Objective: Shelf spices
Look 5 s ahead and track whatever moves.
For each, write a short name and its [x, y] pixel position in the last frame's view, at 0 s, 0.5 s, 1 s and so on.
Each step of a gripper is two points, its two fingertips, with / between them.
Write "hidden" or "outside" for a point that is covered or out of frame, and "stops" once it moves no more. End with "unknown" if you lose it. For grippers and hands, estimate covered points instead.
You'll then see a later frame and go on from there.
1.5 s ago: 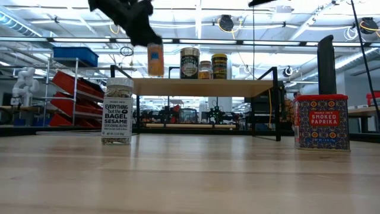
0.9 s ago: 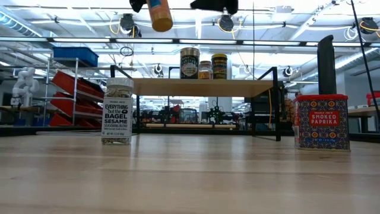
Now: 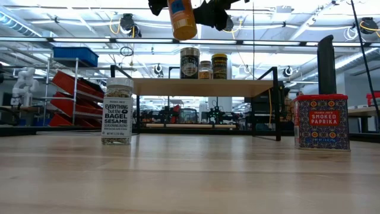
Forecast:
orange turmeric bottle: [180, 11] [181, 11] [182, 11] [183, 12] hidden hidden hidden [280, 32] [262, 66] [259, 87] [258, 99]
robot's left gripper: [185, 3]/outside [185, 3]/outside [185, 3]/outside outside outside outside outside outside outside outside [191, 3]/outside
robot's right gripper: outside/[180, 19] outside/[179, 19] [174, 3]/[177, 15] [176, 5]/[180, 16] outside outside outside/[294, 11] [269, 24]/[264, 38] [255, 65]/[253, 70] [252, 92]/[251, 94] [249, 102]/[249, 102]

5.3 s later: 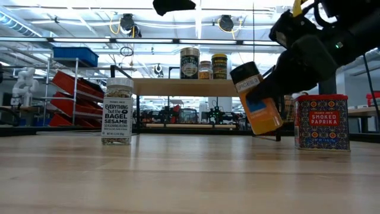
orange turmeric bottle: [256, 98] [260, 99] [263, 100] [264, 101] [265, 102] [266, 110] [267, 113] [267, 113] [270, 112] [275, 112] [275, 113]
robot's right gripper: [247, 97]/[248, 98] [252, 95]/[252, 98] [254, 99]/[254, 101] [256, 101]/[255, 103] [257, 103]/[256, 105] [259, 105]/[258, 107] [261, 104]/[259, 106] [256, 91]/[256, 94] [258, 85]/[257, 91] [263, 90]/[262, 95] [264, 90]/[262, 96]

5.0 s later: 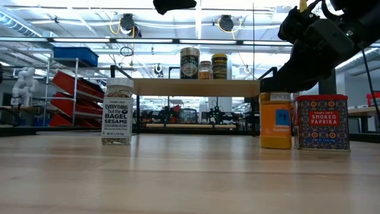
furikake seasoning jar: [190, 64] [190, 64] [190, 64] [190, 64] [190, 64] [191, 64] [192, 64] [191, 64] [190, 63] [189, 63] [165, 28]
robot's left gripper: [194, 4]/outside [195, 3]/outside [193, 12]/outside [182, 14]/[189, 5] [177, 29]/[183, 21] [185, 51]/[188, 46] [185, 53]/[189, 48] [190, 63]/[194, 57] [193, 61]/[195, 56] [190, 58]/[191, 54] [170, 20]/[170, 8]
robot's right gripper: [264, 90]/[262, 96] [255, 69]/[255, 75] [251, 40]/[254, 42] [257, 20]/[261, 21] [263, 32]/[264, 33] [255, 21]/[257, 24] stops

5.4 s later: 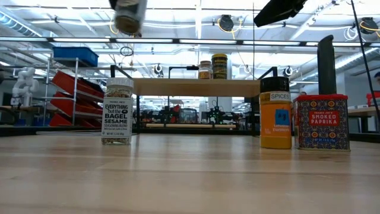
furikake seasoning jar: [131, 5] [97, 15] [86, 43] [75, 70] [77, 92] [80, 105] [82, 108] stops
robot's left gripper: [139, 7]/outside [110, 21]/[105, 1] [93, 45]/[91, 29] [86, 62]/[85, 50] [86, 81]/[86, 75] [90, 93]/[90, 90] [92, 92]/[92, 89] [98, 80]/[98, 68] [99, 72]/[98, 58] [107, 46]/[105, 29] [107, 44]/[106, 27]
robot's right gripper: [255, 22]/[257, 25] [255, 22]/[257, 25] [255, 22]/[257, 26] [255, 22]/[257, 26] [255, 22]/[257, 26] [255, 22]/[257, 26] [254, 22]/[257, 26] [236, 18]/[240, 23] [227, 35]/[229, 42] [222, 45]/[224, 51] [219, 49]/[220, 56]

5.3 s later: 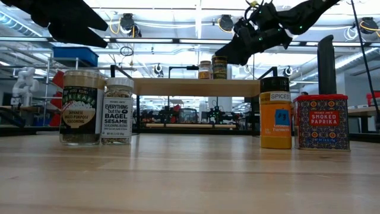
yellow-lidded onion seasoning can: [220, 68] [220, 67] [221, 66] [231, 45] [229, 22] [218, 15] [189, 46] [166, 75] [157, 95] [155, 99] [155, 100]
robot's left gripper: [107, 44]/[107, 28] [107, 44]/[106, 28] [107, 45]/[106, 29] [107, 44]/[108, 29] [108, 41]/[112, 26] [109, 37]/[114, 23] [108, 31]/[113, 14] stops
robot's right gripper: [215, 54]/[217, 61] [215, 56]/[216, 61] [217, 51]/[218, 56] [228, 25]/[227, 33] outside/[225, 3] outside/[212, 0] [179, 15]/[178, 29] [157, 49]/[159, 60] [150, 70]/[154, 77] stops

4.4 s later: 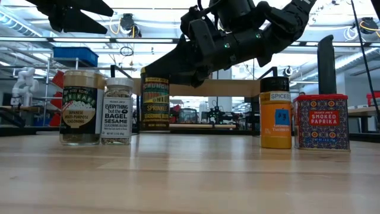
yellow-lidded onion seasoning can: [155, 99] [154, 99] [154, 101] [151, 104] [152, 109] [152, 112] stops
robot's left gripper: [108, 30]/[113, 13] [108, 30]/[113, 13] [108, 30]/[113, 13] [108, 30]/[113, 13] [108, 30]/[113, 13] [108, 30]/[113, 13] [108, 30]/[113, 13] [125, 23]/[132, 4] [150, 8]/outside [174, 32]/[184, 21] [200, 46]/[209, 35]
robot's right gripper: [148, 71]/[152, 78] [148, 71]/[151, 76] [146, 72]/[150, 77] [144, 76]/[149, 80] [145, 79]/[150, 83] [144, 75]/[150, 82] [150, 45]/[156, 54] [189, 11]/[189, 23] [236, 7]/[236, 17] [242, 13]/[241, 22] [245, 21]/[245, 27]

